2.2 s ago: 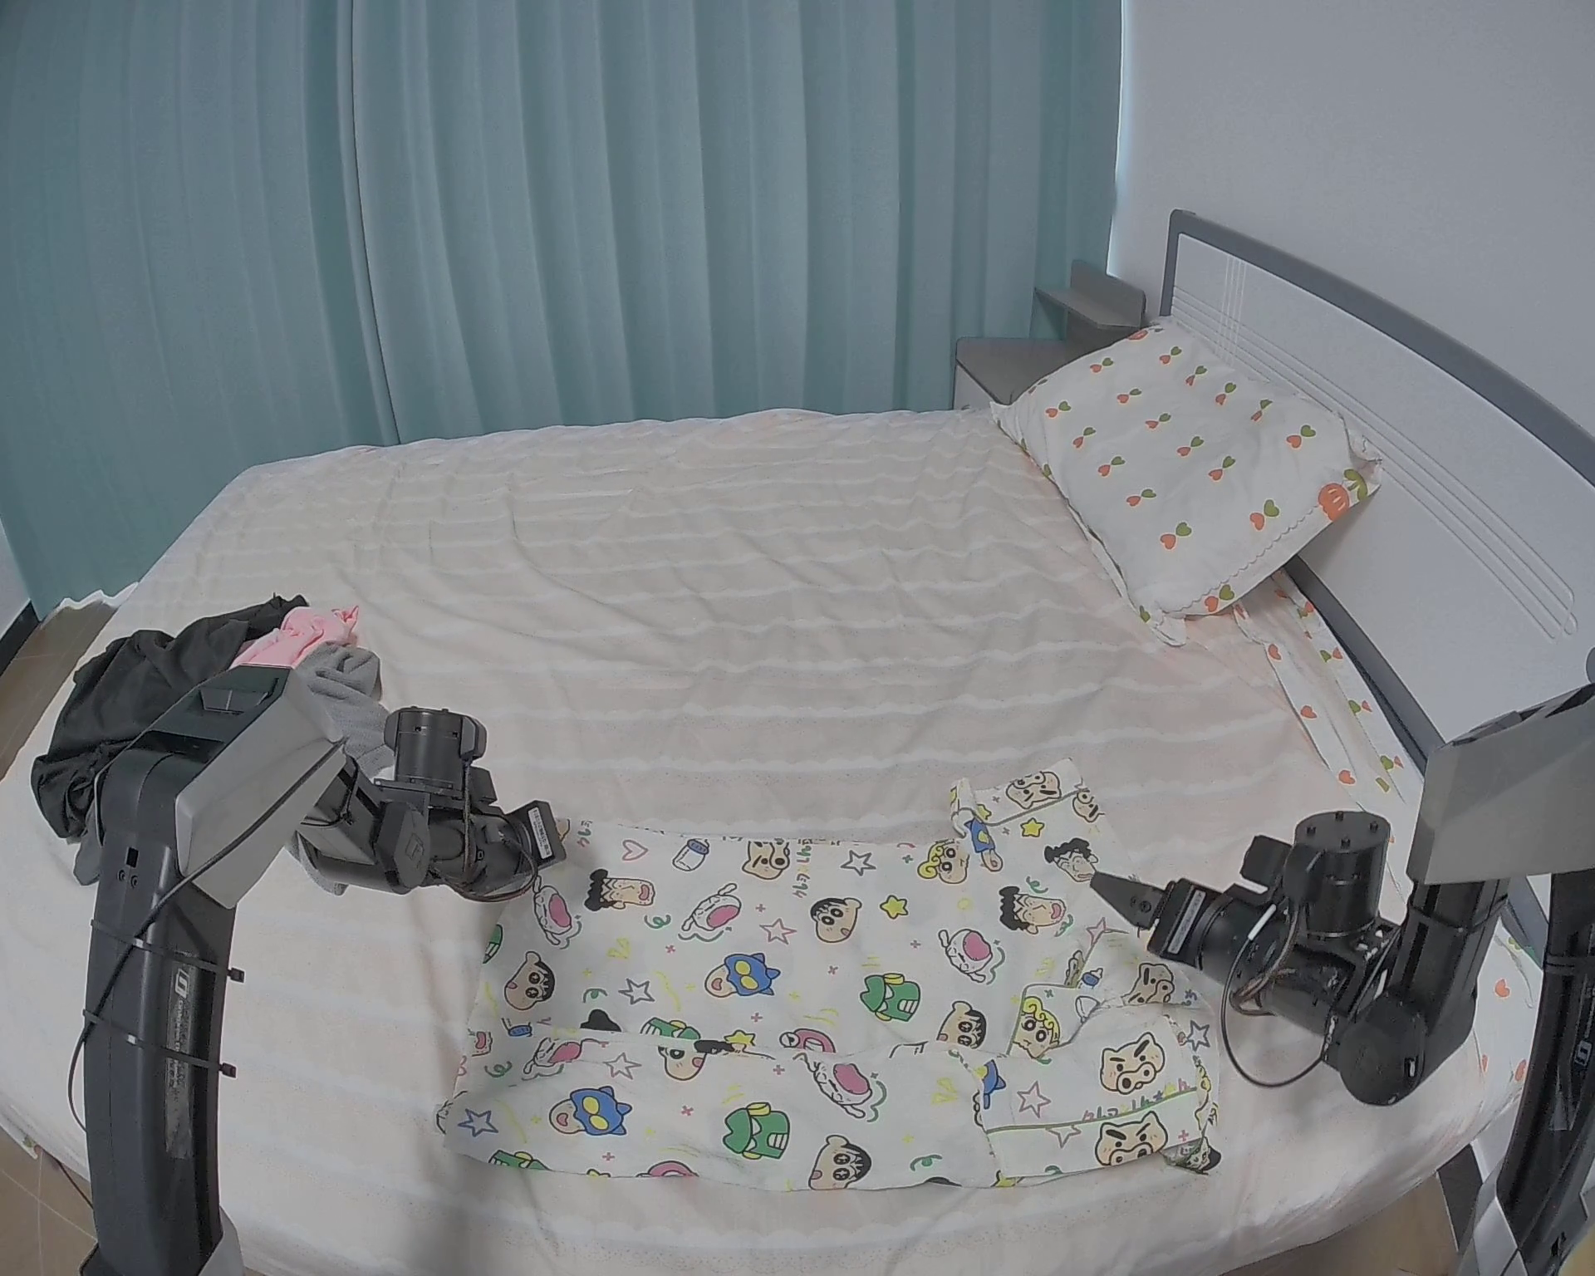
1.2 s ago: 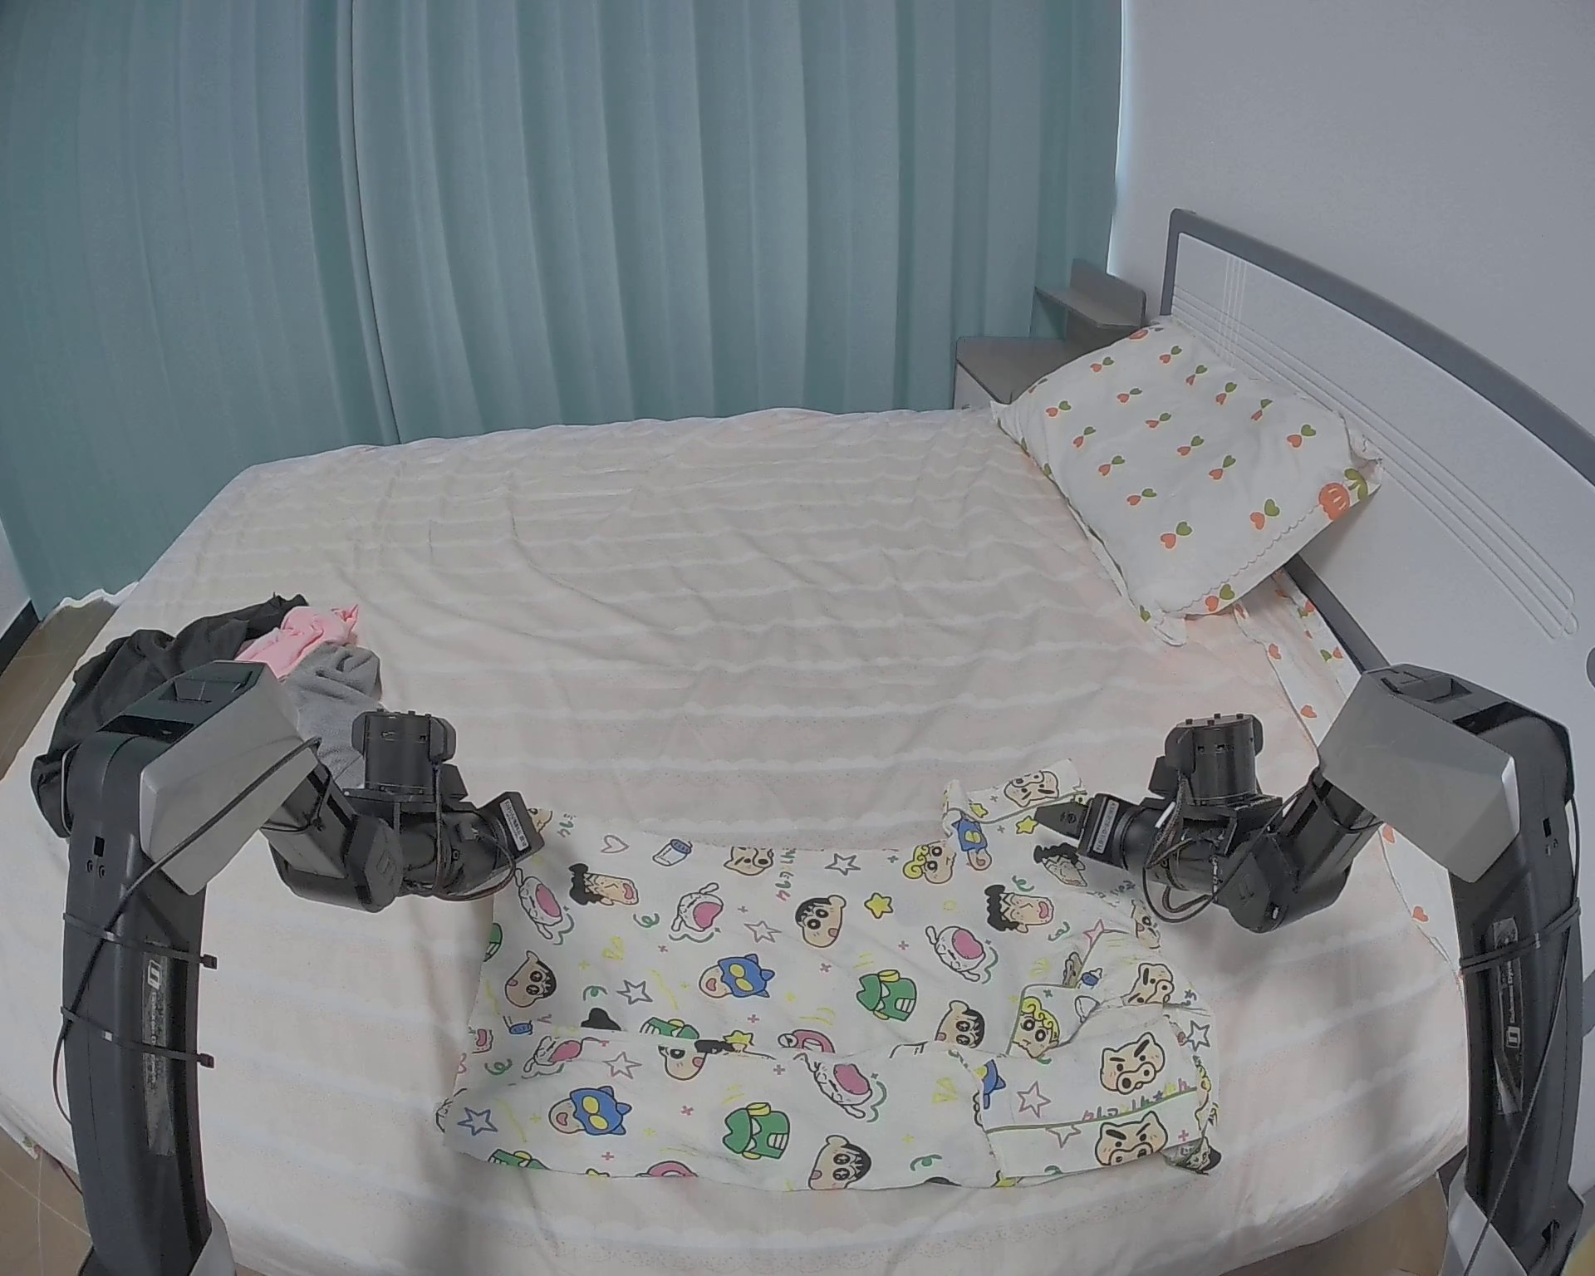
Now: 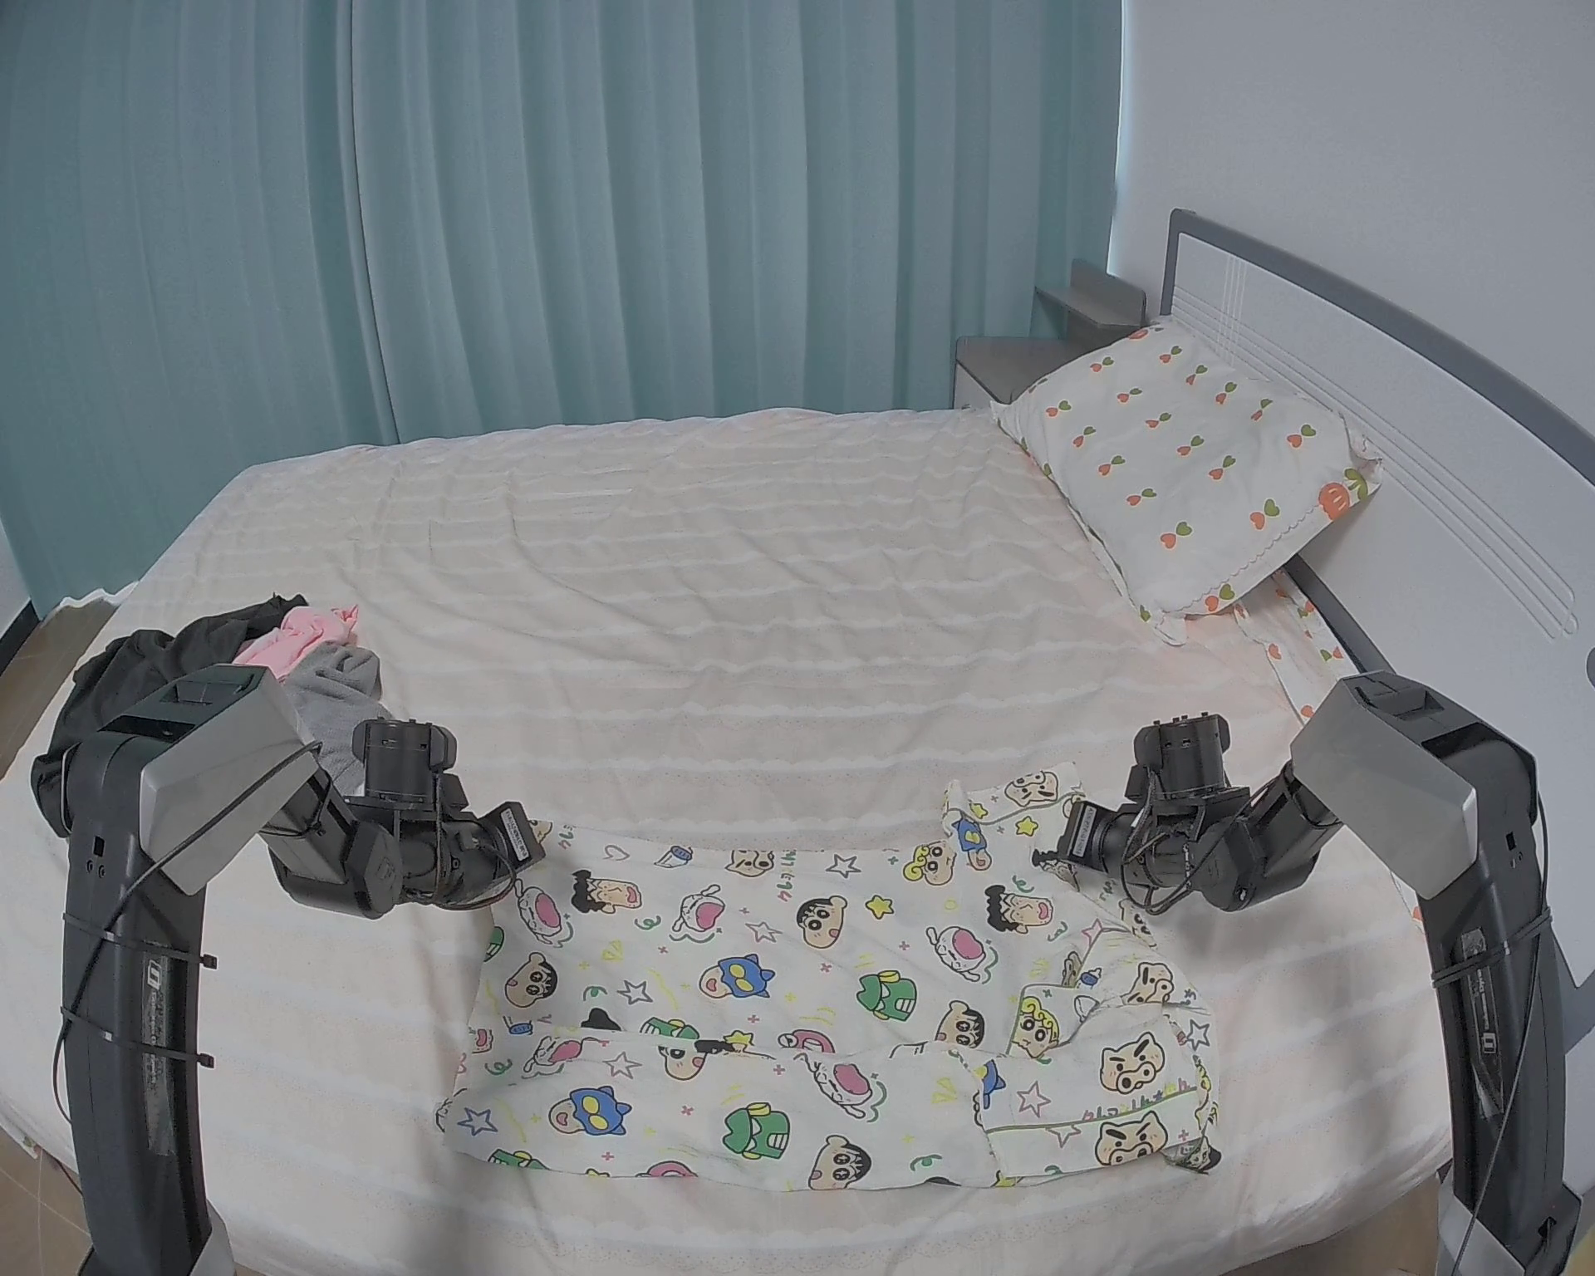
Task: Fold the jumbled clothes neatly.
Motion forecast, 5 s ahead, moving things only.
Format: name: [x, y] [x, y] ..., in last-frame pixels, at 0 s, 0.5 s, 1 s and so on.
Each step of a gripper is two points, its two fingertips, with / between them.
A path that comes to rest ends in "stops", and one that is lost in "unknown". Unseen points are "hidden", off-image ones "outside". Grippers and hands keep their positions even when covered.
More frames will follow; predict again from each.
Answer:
white cartoon-print shirt: [840, 999] [840, 997] [837, 995] [834, 993] [832, 1012] [832, 1047] [832, 1059] stops
robot's left gripper: [535, 853]/[538, 852] [525, 843]/[528, 841] [523, 806]/[527, 804] [511, 829]/[515, 827] [490, 879]/[494, 878] [468, 946]/[472, 946] [464, 1019]/[469, 1019] [470, 1047]/[485, 1047] [410, 1044]/[508, 1035] [437, 1028]/[497, 960] [443, 987]/[491, 914]
robot's right gripper: [1063, 841]/[1066, 842] [1078, 804]/[1081, 806] [1104, 785]/[1107, 787] [1117, 799]/[1120, 800] [1133, 838]/[1135, 839] [1155, 906]/[1157, 906] [1152, 999]/[1155, 999] [1141, 1017]/[1161, 1013] [1172, 984]/[1244, 975] [1174, 883]/[1246, 892] [1042, 880]/[1117, 902]

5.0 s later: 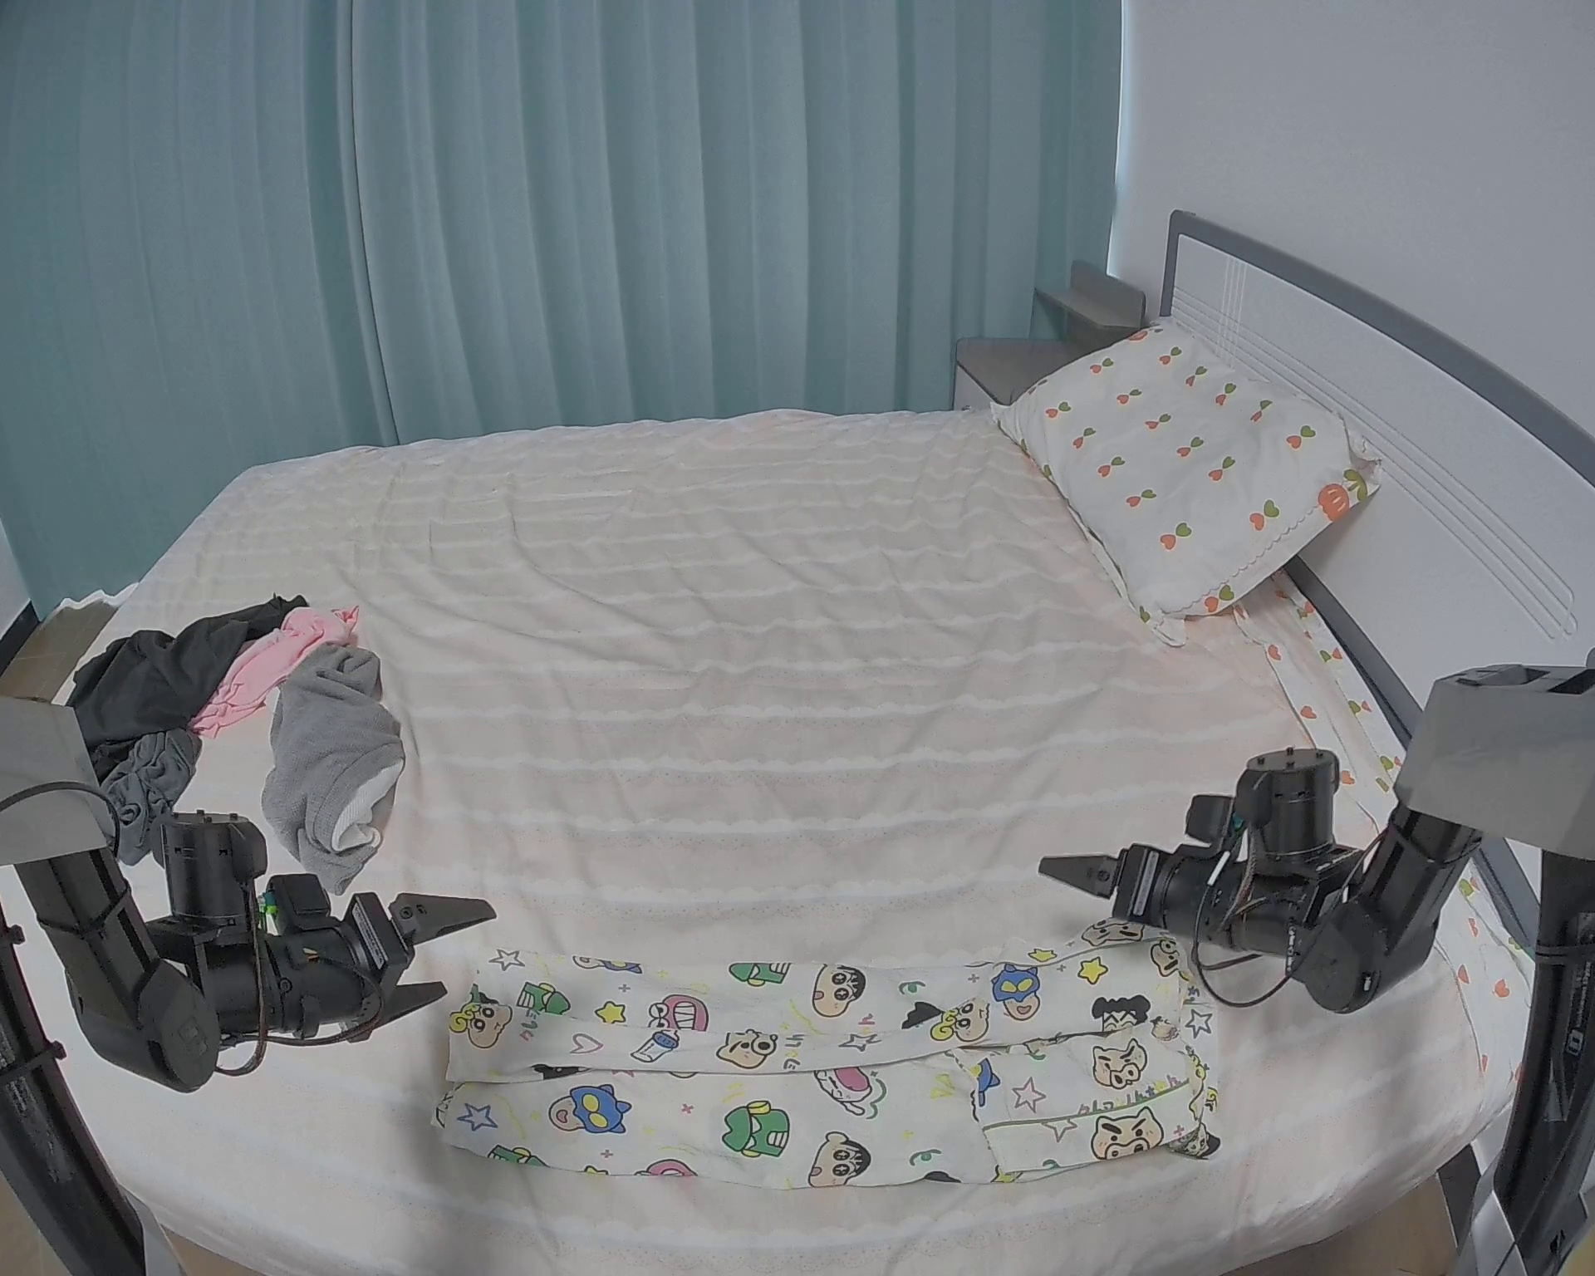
white cartoon-print shirt: [835, 1064] [835, 1064] [835, 1064] [835, 1064] [831, 1012] [861, 992] [899, 986] [933, 995] stops
robot's left gripper: [443, 987]/[491, 914] [454, 1012]/[506, 942] [437, 993]/[495, 925] [467, 968]/[534, 904] [472, 982]/[542, 919] [479, 974]/[547, 910] [489, 970]/[558, 908] [543, 937]/[625, 887] [590, 936]/[682, 901] [630, 927]/[635, 926] [623, 912]/[628, 910]
robot's right gripper: [1042, 880]/[1117, 902] [1030, 959]/[1109, 979] [1083, 898]/[1155, 935] [1135, 933]/[1198, 972] [1104, 980]/[1179, 1013] [1100, 973]/[1174, 1005] [1100, 970]/[1174, 1002] stops

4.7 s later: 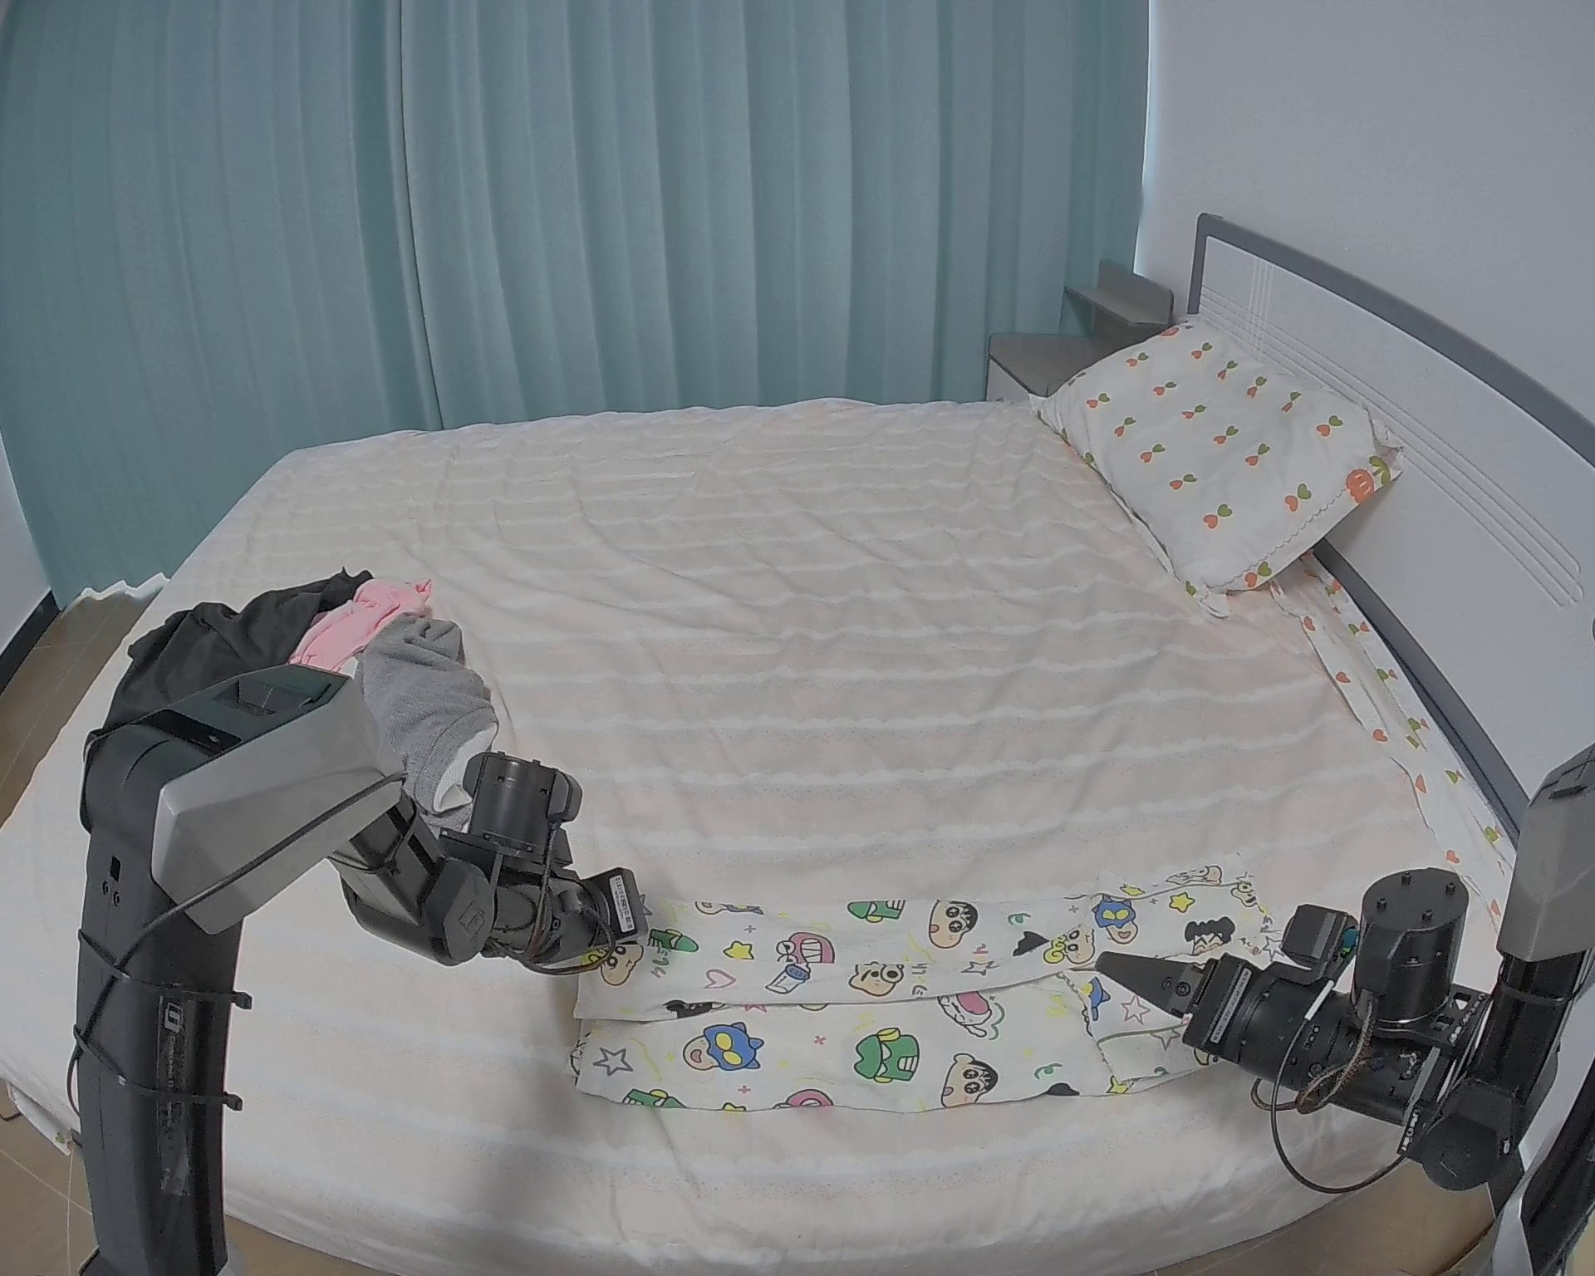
robot's left gripper: [629, 924]/[633, 923] [623, 891]/[628, 889] [616, 893]/[637, 885] [548, 923]/[642, 888] [543, 952]/[651, 948] [510, 983]/[618, 988] [501, 963]/[611, 956] [560, 948]/[669, 940] [591, 982]/[698, 981] [614, 984]/[721, 990] [645, 997]/[662, 999]

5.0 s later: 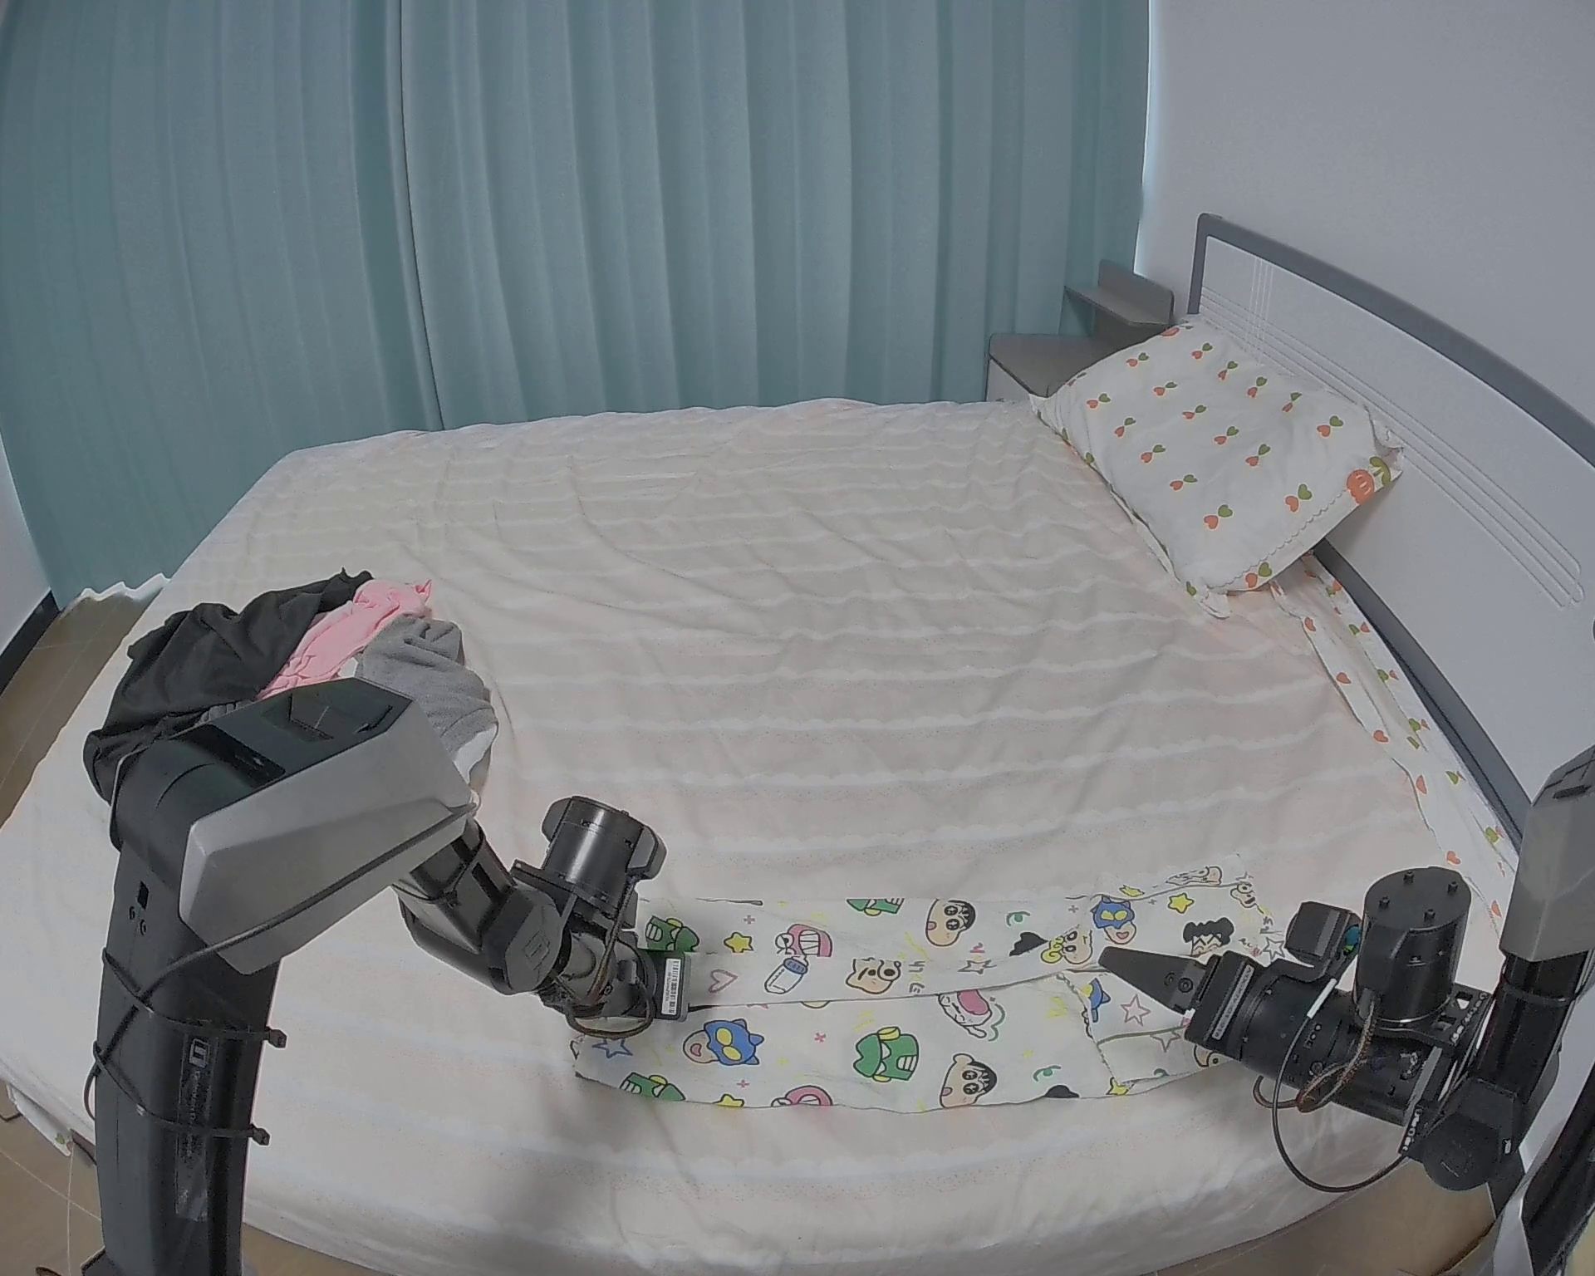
white cartoon-print shirt: [937, 994] [932, 997] [890, 994] [815, 990] [704, 983] [637, 974] [685, 971] [779, 971] [812, 978] [833, 982] [834, 972]
robot's left gripper: [645, 997]/[662, 999] [630, 995]/[636, 996] [568, 973]/[574, 973] [488, 934]/[493, 933] [372, 909]/[376, 908] [309, 878]/[314, 876] [521, 818]/[528, 816] [798, 764]/[806, 762] [845, 786]/[871, 780] [779, 783]/[918, 737] [627, 835]/[740, 766]

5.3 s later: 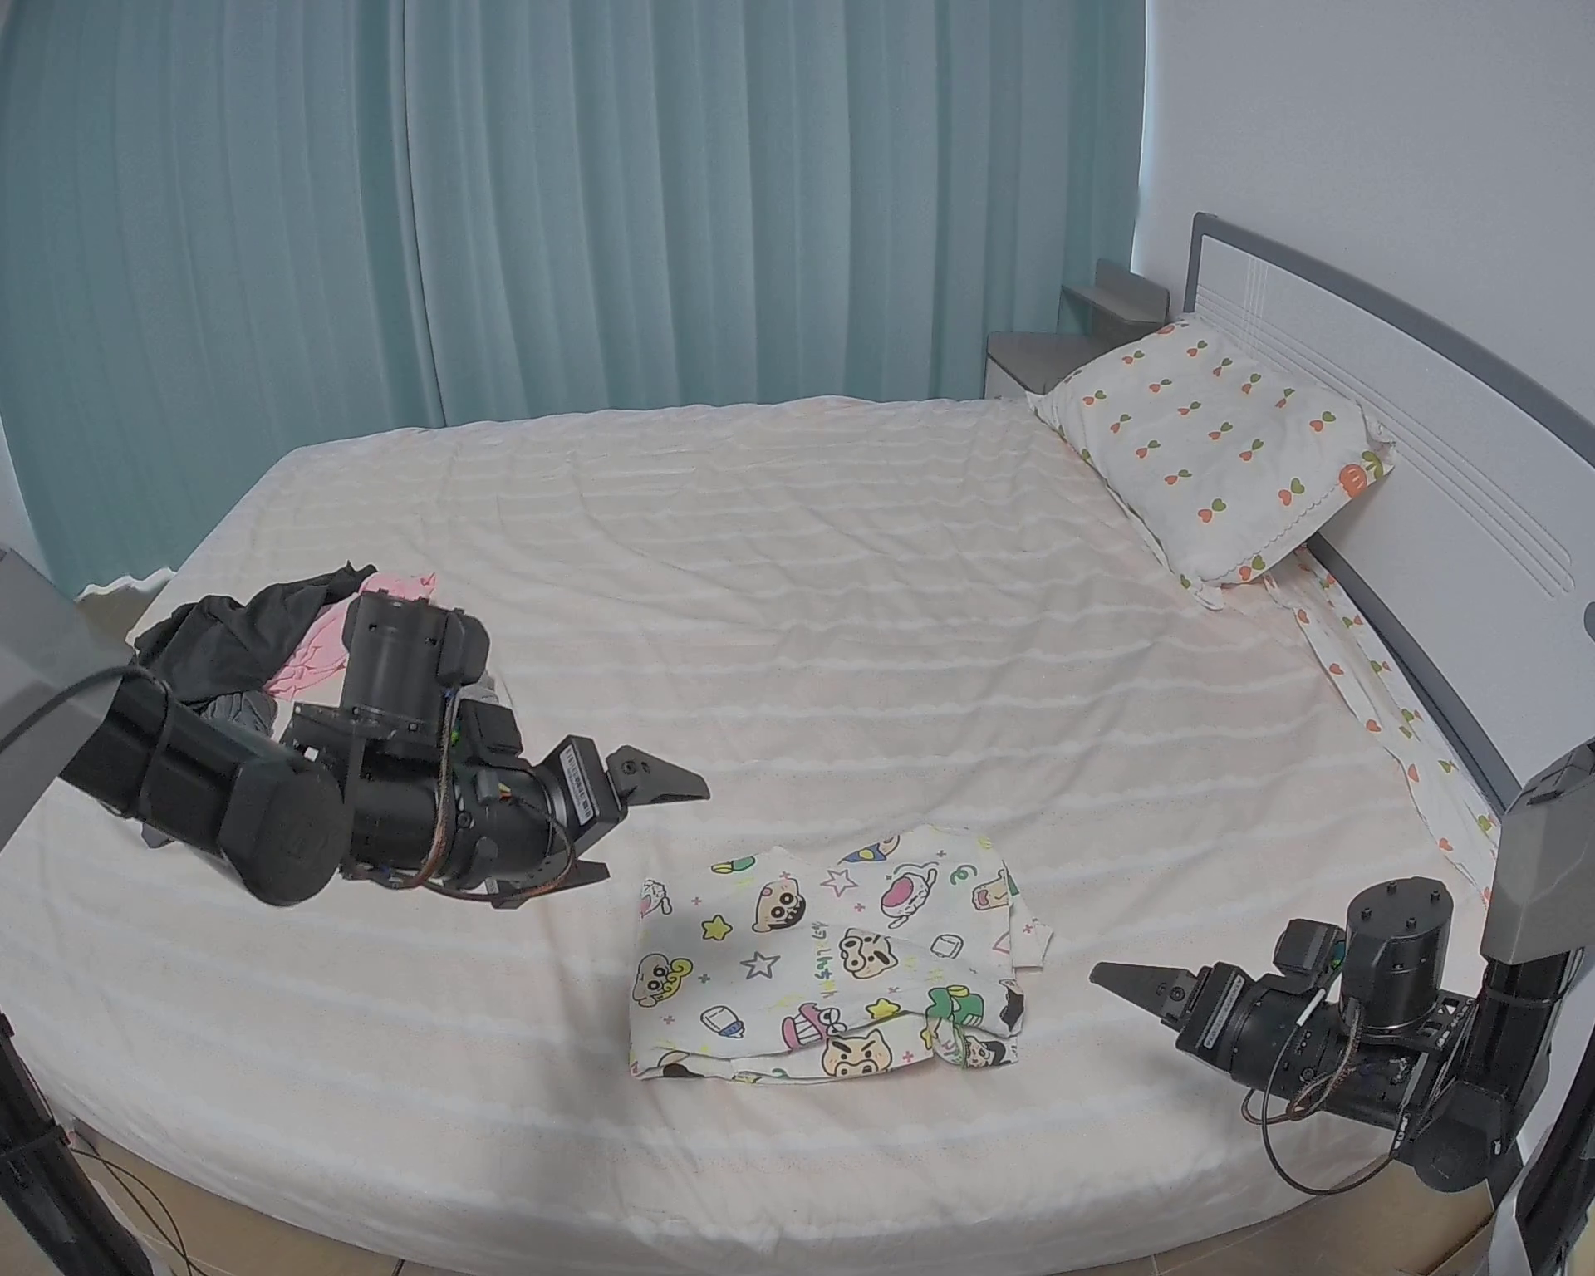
white cartoon-print shirt: [832, 957] [839, 945] [894, 951] [932, 960] stops
robot's left gripper: [606, 878]/[697, 801] [579, 873]/[637, 775] [565, 892]/[618, 797] [577, 922]/[628, 835] [580, 930]/[631, 844] stops
robot's right gripper: [1099, 972]/[1167, 1016] [1048, 901]/[1121, 942] [1005, 911]/[1085, 941] [1045, 943]/[1128, 966] [1026, 987]/[1113, 1002] [1066, 1000]/[1071, 1001] [1079, 1008]/[1084, 1009] [1036, 999]/[1125, 1005] [1072, 972]/[1126, 982] [1101, 987]/[1105, 987] [1110, 1007]/[1118, 1007]

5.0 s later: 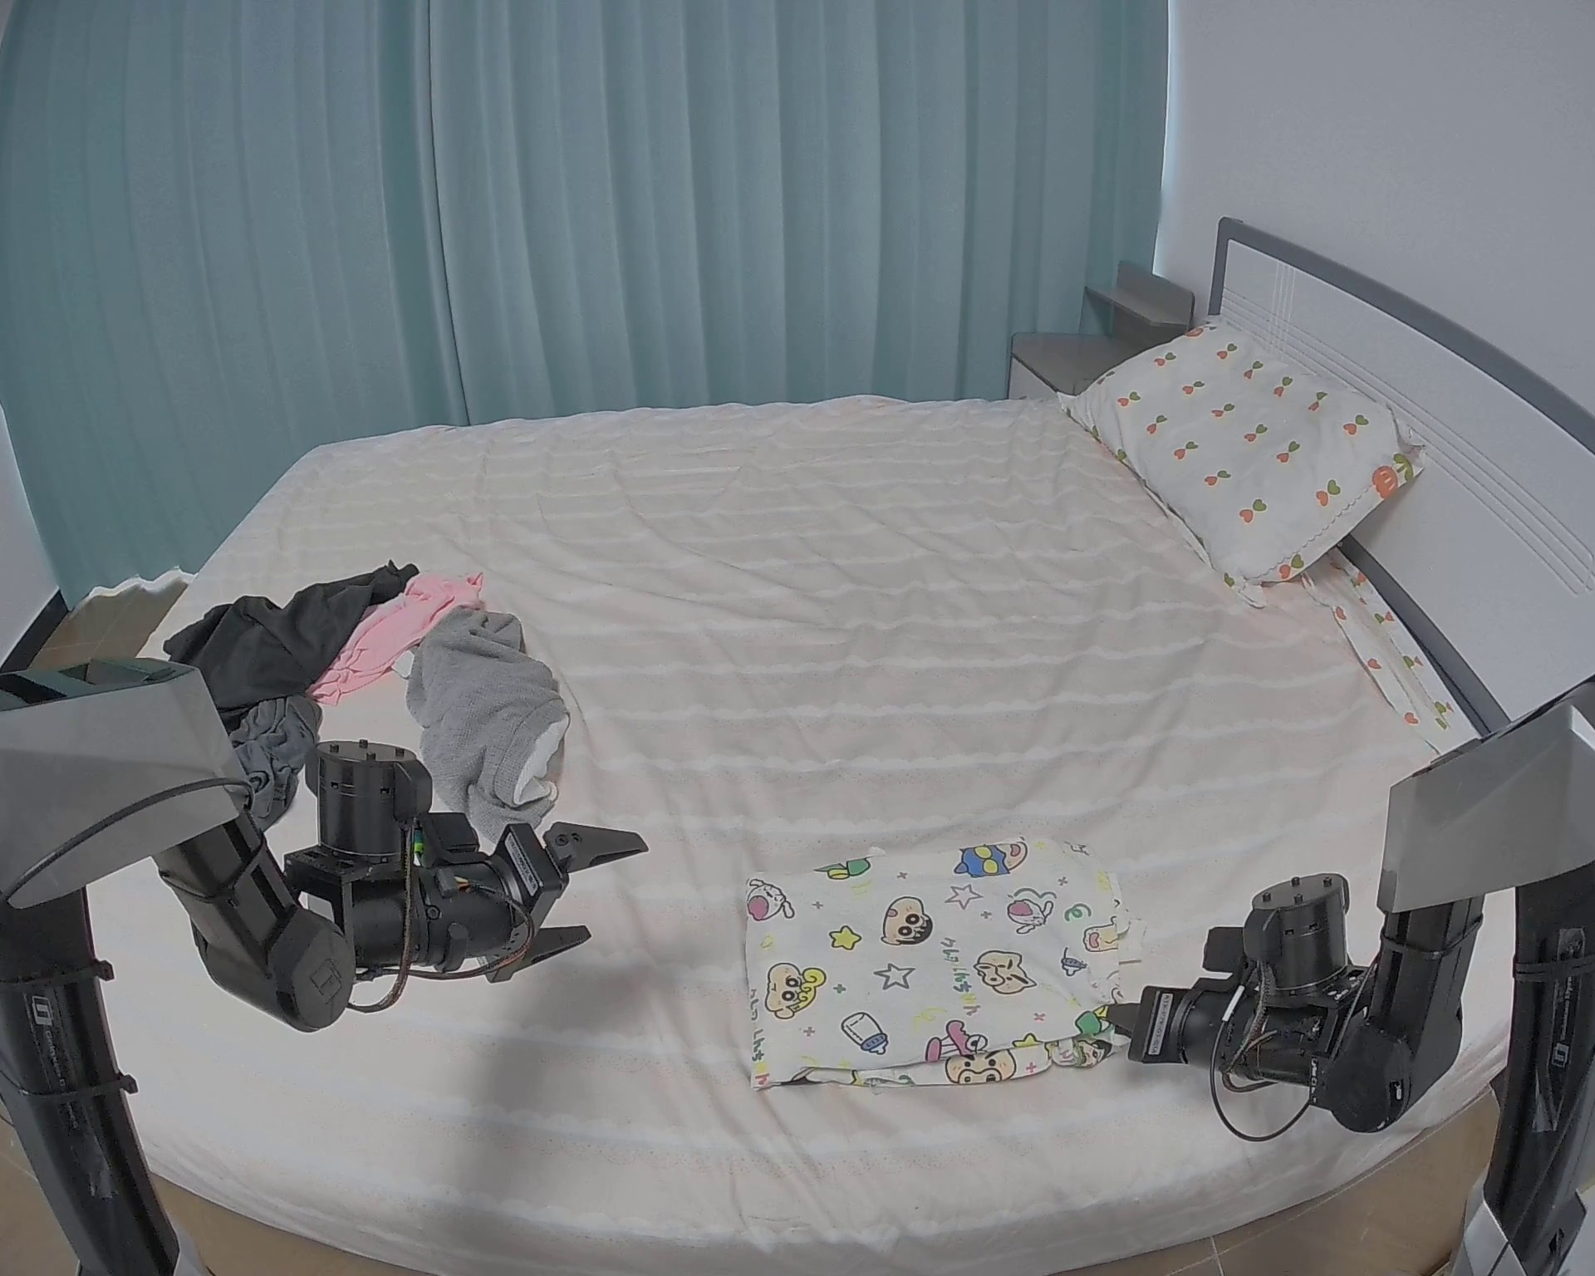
robot's left gripper: [586, 929]/[640, 847] [587, 931]/[641, 849] [587, 931]/[641, 849] [588, 929]/[642, 847] [587, 930]/[641, 849] [588, 931]/[642, 850] [607, 940]/[680, 880] [703, 961]/[802, 929] [737, 965]/[841, 952] [758, 974]/[863, 964] [797, 969]/[814, 968]
robot's right gripper: [1110, 1007]/[1118, 1007] [1094, 954]/[1178, 963] [1074, 847]/[1149, 871] [1028, 857]/[1104, 879] [1080, 850]/[1083, 851] [1107, 827]/[1112, 828] [1089, 867]/[1161, 895] [1085, 896]/[1155, 922] [1086, 942]/[1154, 972] [1092, 936]/[1160, 968] [1102, 919]/[1167, 956]

